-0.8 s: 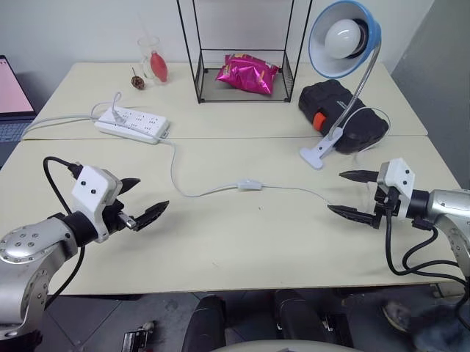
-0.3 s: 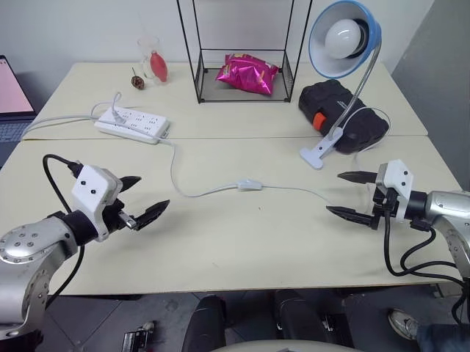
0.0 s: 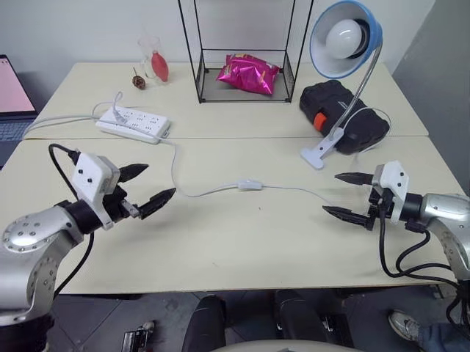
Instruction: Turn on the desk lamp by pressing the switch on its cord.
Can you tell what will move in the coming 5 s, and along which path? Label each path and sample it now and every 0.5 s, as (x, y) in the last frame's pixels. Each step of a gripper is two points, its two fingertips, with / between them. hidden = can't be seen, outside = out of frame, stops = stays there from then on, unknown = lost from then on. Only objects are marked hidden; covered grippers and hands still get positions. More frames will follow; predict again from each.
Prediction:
white inline cord switch: (250, 186) (250, 186) (250, 186) (251, 185) (253, 184) (256, 176) (261, 166) stops
left gripper: (149, 166)/(177, 188) (218, 165)/(232, 186) (236, 177)/(248, 194) (242, 180)/(250, 193) (245, 180)/(251, 191) (250, 172)/(255, 183) (253, 164)/(259, 176) stops
right gripper: (334, 176)/(322, 207) (319, 180)/(297, 202) (314, 185)/(292, 208) (314, 186)/(291, 210) (314, 187)/(291, 212) (304, 196)/(282, 214) (276, 189)/(265, 186) (262, 176)/(258, 163) (261, 173)/(257, 163) stops

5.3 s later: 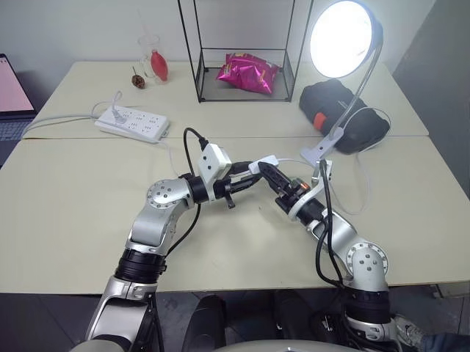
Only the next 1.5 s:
white inline cord switch: (264, 164) (253, 181) (250, 189) (250, 187)
left gripper: (255, 163)/(261, 175) (246, 178)/(253, 188) (243, 185)/(251, 197) (238, 178)/(251, 200)
right gripper: (261, 172)/(258, 162) (289, 191)/(270, 214) (310, 174)/(295, 205) (307, 173)/(292, 205)

